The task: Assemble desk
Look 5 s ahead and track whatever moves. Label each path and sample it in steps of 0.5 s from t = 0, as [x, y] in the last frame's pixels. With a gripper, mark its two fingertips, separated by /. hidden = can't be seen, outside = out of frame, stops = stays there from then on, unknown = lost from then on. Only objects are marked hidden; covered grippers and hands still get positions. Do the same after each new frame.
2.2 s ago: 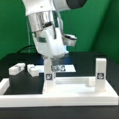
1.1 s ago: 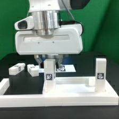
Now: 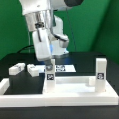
gripper: [50, 67]/[49, 69] [51, 67]/[48, 70] [57, 61]/[53, 66] [61, 57]/[58, 62] [75, 60]/[75, 66] [76, 63]/[76, 69] [65, 69]/[67, 74] [69, 78]/[71, 82] [65, 79]/[68, 83] [66, 80]/[67, 82] [67, 81]/[67, 81]

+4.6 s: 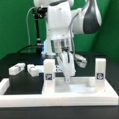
white desk top: [74, 88] [75, 88] [73, 87] [69, 84] [66, 82] [66, 80] [70, 81] [62, 81] [54, 84] [62, 85] [64, 86]
white desk leg: [49, 76] [50, 76] [51, 76] [57, 75] [70, 72] [82, 69] [92, 68] [86, 65] [77, 65] [81, 64] [84, 65]
white desk leg: [100, 76] [100, 75] [99, 73] [94, 68] [87, 63] [78, 61] [67, 61] [46, 61] [37, 63] [40, 65] [43, 65]
gripper: [67, 81]/[67, 82] [67, 81]/[67, 81] [67, 81]/[67, 81] [54, 80]/[55, 80] [49, 80]/[51, 80] [45, 81]/[47, 81] [53, 84]/[55, 84] [54, 86]/[55, 85] [54, 89]/[54, 88] [66, 92]/[66, 91] [68, 91]/[68, 91]

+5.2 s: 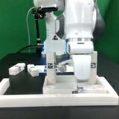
gripper: [79, 92]/[79, 91] [81, 93]/[81, 92] [80, 93]/[79, 93] [78, 93]/[77, 91] [78, 93]/[76, 86] [78, 93]/[76, 86] [75, 63]/[75, 58] [71, 61]/[76, 57] [42, 47]/[54, 45] [38, 49]/[54, 47] [17, 49]/[34, 48]

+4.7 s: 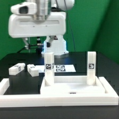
gripper: [28, 48]/[45, 47] [18, 49]/[36, 48] [18, 52]/[34, 51] [19, 56]/[35, 53] [22, 63]/[37, 61] [23, 64]/[37, 62] [25, 69]/[39, 67] [25, 70]/[39, 67] [27, 72]/[40, 70] [28, 71]/[39, 70] [31, 71]/[37, 70]

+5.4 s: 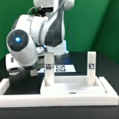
white desk leg: [34, 70] [33, 47] [50, 36] [58, 43] [60, 43] [69, 46] [81, 50] [92, 55] [95, 58] [97, 62] [97, 67]
gripper: [30, 71]/[36, 70] [30, 50]/[36, 48] [46, 36]/[53, 34] [54, 40]/[62, 39] [56, 38]/[65, 37] [75, 42]/[84, 42] [80, 43]/[89, 42] [88, 49]/[97, 49] [90, 52]/[99, 52] [92, 56]/[102, 56] [92, 61]/[102, 61]

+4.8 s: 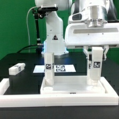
white desk leg: [96, 66] [99, 70] [100, 70] [100, 71] [99, 71] [98, 72] [97, 73] [97, 73] [97, 73] [97, 73] [99, 73]
gripper: [92, 60]/[102, 60] [94, 63]/[103, 63] [97, 65]/[106, 65] [95, 64]/[104, 65] [94, 65]/[105, 65] [89, 64]/[109, 65] [89, 64]/[109, 65] [85, 58]/[106, 58] [83, 55]/[104, 55] [91, 61]/[112, 61] [94, 61]/[109, 62]

